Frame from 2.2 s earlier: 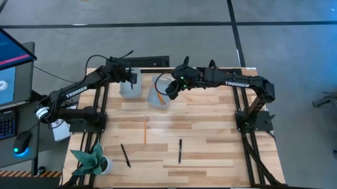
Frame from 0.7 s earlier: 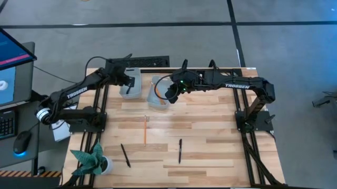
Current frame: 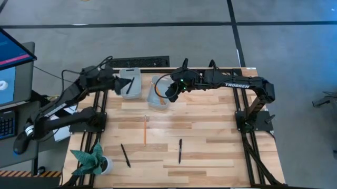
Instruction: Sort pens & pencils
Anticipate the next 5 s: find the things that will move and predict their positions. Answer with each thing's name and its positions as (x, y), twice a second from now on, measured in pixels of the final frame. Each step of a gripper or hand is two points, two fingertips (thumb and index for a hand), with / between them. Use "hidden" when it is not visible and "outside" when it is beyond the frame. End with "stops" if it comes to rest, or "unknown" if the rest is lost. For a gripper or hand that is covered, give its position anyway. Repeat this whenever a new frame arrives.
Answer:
robot's left gripper: (131, 80)/(131, 80) (134, 98)/(134, 98) (136, 110)/(136, 110) (137, 114)/(137, 114) (137, 111)/(137, 111) (139, 111)/(140, 112) (140, 112)/(142, 112) (142, 111)/(145, 111) (143, 113)/(148, 114) (141, 122)/(146, 123) (142, 126)/(148, 127)
robot's right gripper: (168, 88)/(171, 85) (171, 91)/(174, 89) (173, 100)/(175, 96) (169, 101)/(172, 98) (170, 105)/(172, 102) (172, 107)/(175, 104) (184, 100)/(186, 95) (199, 99)/(203, 93) (202, 100)/(206, 95) (198, 102)/(202, 97) (199, 102)/(202, 97)

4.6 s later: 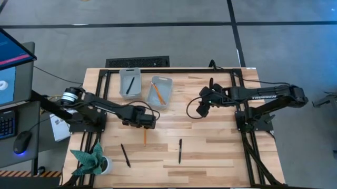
orange pencil: (145, 131) (145, 131) (145, 131) (145, 131) (144, 130) (144, 130) (144, 130) (144, 130) (148, 125) (155, 114) (164, 100)
robot's left gripper: (141, 123)/(146, 124) (142, 126)/(147, 127) (142, 126)/(148, 127) (141, 128)/(147, 128) (143, 128)/(145, 128) (144, 128)/(144, 128) (144, 128)/(144, 128) (144, 128)/(144, 128) (149, 124)/(150, 124) (157, 114)/(158, 115) (164, 99)/(164, 99)

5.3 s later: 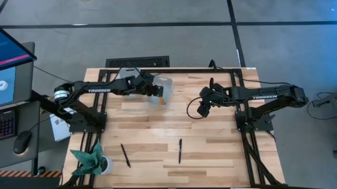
robot's left gripper: (161, 90)/(161, 91) (158, 79)/(159, 79) (158, 83)/(159, 83) (161, 87)/(161, 87) (161, 87)/(162, 87) (161, 87)/(162, 87) (161, 86)/(162, 86) (171, 80)/(173, 80) (183, 75)/(184, 76) (169, 74)/(170, 75) (152, 89)/(153, 91)

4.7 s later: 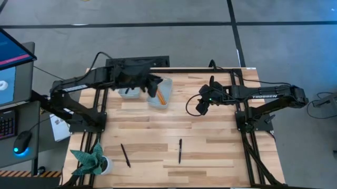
robot's left gripper: (160, 77)/(162, 79) (150, 98)/(151, 100) (143, 117)/(144, 120) (141, 124)/(139, 131) (133, 130)/(130, 137) (129, 134)/(125, 141) (127, 139)/(123, 144) (127, 144)/(123, 149) (129, 149)/(124, 153) (128, 152)/(123, 155) (130, 152)/(125, 156)
robot's right gripper: (198, 100)/(201, 95) (197, 100)/(201, 95) (197, 99)/(202, 95) (196, 98)/(200, 95) (194, 99)/(199, 96) (188, 104)/(193, 102) (185, 104)/(190, 102) stops

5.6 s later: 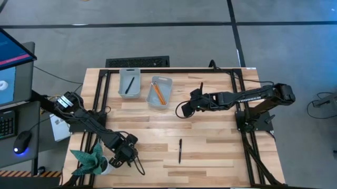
black pen: (126, 155) (126, 155) (126, 154) (127, 153) (129, 150) (135, 142) (140, 125) (146, 105) (144, 83) (134, 78) (133, 81)
robot's left gripper: (130, 152)/(126, 157) (130, 151)/(126, 156) (130, 152)/(128, 154) (131, 151)/(130, 153) (132, 151)/(131, 153) (139, 145)/(139, 146) (146, 128)/(146, 129) (150, 106)/(150, 107) (144, 81)/(145, 83) (131, 74)/(132, 75) (134, 80)/(135, 81)

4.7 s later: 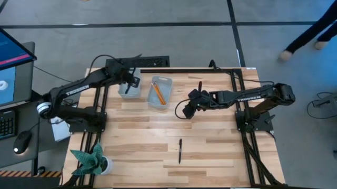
black pen: (132, 78) (133, 83) (135, 85) (137, 86) stops
human hand: outside (333, 40)/(327, 37) (306, 45)/(303, 44) outside outside outside outside outside outside outside outside
robot's left gripper: (132, 75)/(133, 76) (134, 82)/(135, 83) (135, 87)/(136, 87) (136, 87)/(137, 87) (135, 86)/(138, 88) (134, 80)/(136, 81) (136, 78)/(138, 79) (143, 91)/(145, 93) (143, 97)/(144, 100) (143, 100)/(143, 103) (142, 102)/(143, 105)
robot's right gripper: (185, 106)/(189, 103) (185, 107)/(189, 103) (186, 108)/(190, 104) (186, 108)/(190, 104) (186, 108)/(190, 104) (186, 108)/(190, 104) (186, 112)/(189, 108) (186, 126)/(189, 122) (184, 131)/(189, 129) (179, 135)/(184, 134) (174, 145)/(180, 144)

